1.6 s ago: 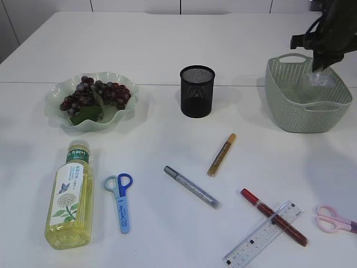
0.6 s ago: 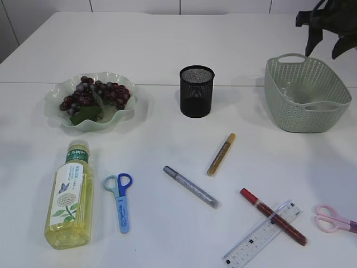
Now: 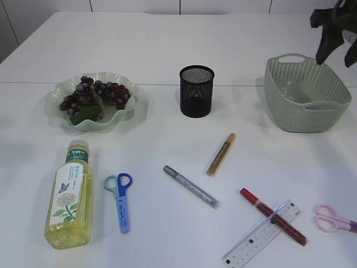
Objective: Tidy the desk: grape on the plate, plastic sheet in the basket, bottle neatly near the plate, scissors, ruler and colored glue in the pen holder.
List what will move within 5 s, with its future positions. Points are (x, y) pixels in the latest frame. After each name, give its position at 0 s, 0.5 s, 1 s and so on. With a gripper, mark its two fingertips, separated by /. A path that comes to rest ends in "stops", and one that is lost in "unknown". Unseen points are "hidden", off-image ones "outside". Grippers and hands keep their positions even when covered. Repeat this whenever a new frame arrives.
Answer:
robot's left gripper: outside outside (26, 109)/(66, 101) (47, 150)/(85, 146) (51, 165)/(88, 161) (58, 176)/(94, 171) (52, 174)/(88, 168) (55, 175)/(90, 168) (56, 176)/(92, 168) (58, 189)/(93, 183) (63, 189)/(89, 184)
robot's right gripper: (319, 61)/(344, 63) outside outside outside stops

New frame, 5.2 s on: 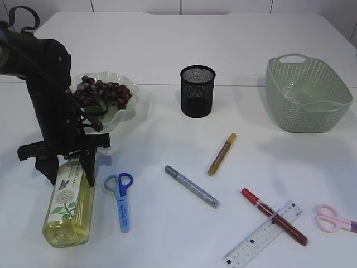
bottle of yellow tea: (70, 197) (64, 184) (59, 171) (53, 158) (49, 141) (45, 124) (44, 102) (46, 106) (51, 108) (58, 117) (60, 120)
robot's left gripper: (64, 188)/(89, 184) (59, 187)/(83, 185) (51, 194)/(76, 194) (48, 153)/(73, 153) (37, 113)/(62, 113) (50, 121)/(72, 121) (36, 97)/(58, 99) (32, 93)/(55, 95) (43, 111)/(65, 113) (52, 113)/(72, 115) (53, 113)/(73, 115)

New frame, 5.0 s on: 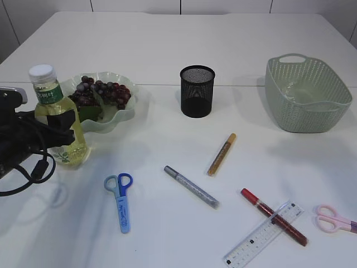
robot's left gripper: (53, 113)/(73, 115) (52, 113)/(74, 115) (49, 112)/(76, 113) (44, 106)/(72, 107) (33, 76)/(63, 78) (17, 56)/(49, 58) outside/(26, 60) outside outside outside outside

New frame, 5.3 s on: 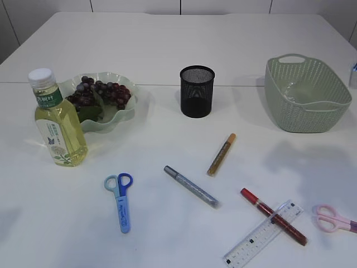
robot's right gripper: outside outside outside outside outside outside (352, 237)/(350, 214) (349, 233)/(346, 211) (355, 232)/(353, 210) (354, 237)/(352, 215) (352, 239)/(350, 217)

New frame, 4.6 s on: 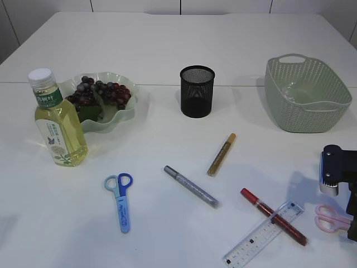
pink scissors: (342, 223) (342, 223) (342, 223) (342, 223) (342, 223) (342, 222) (342, 221) (343, 224) (338, 229) (340, 221) (345, 204)
robot's right gripper: (354, 238)/(352, 216) (352, 239)/(350, 217) (351, 237)/(349, 216) (350, 236)/(349, 214) (351, 237)/(349, 215) (351, 235)/(350, 216) (351, 231)/(351, 222) (349, 232)/(354, 225) (338, 235)/(346, 233) (336, 237)/(346, 236) (341, 213)/(351, 212)

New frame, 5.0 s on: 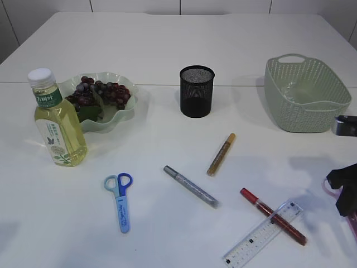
pink scissors: (345, 204) (332, 173) (319, 142) (285, 112) (252, 82) (227, 58) (212, 41) (206, 41) (202, 45) (198, 48) (198, 61)
robot's right gripper: (341, 213)/(351, 212) (342, 163)/(352, 162) (314, 146)/(324, 144) (285, 121)/(294, 118) (243, 88)/(252, 86) (217, 50)/(225, 48) (205, 40)/(213, 39) (192, 44)/(199, 42) (192, 45)/(200, 43) (191, 48)/(199, 46) (186, 50)/(198, 47)

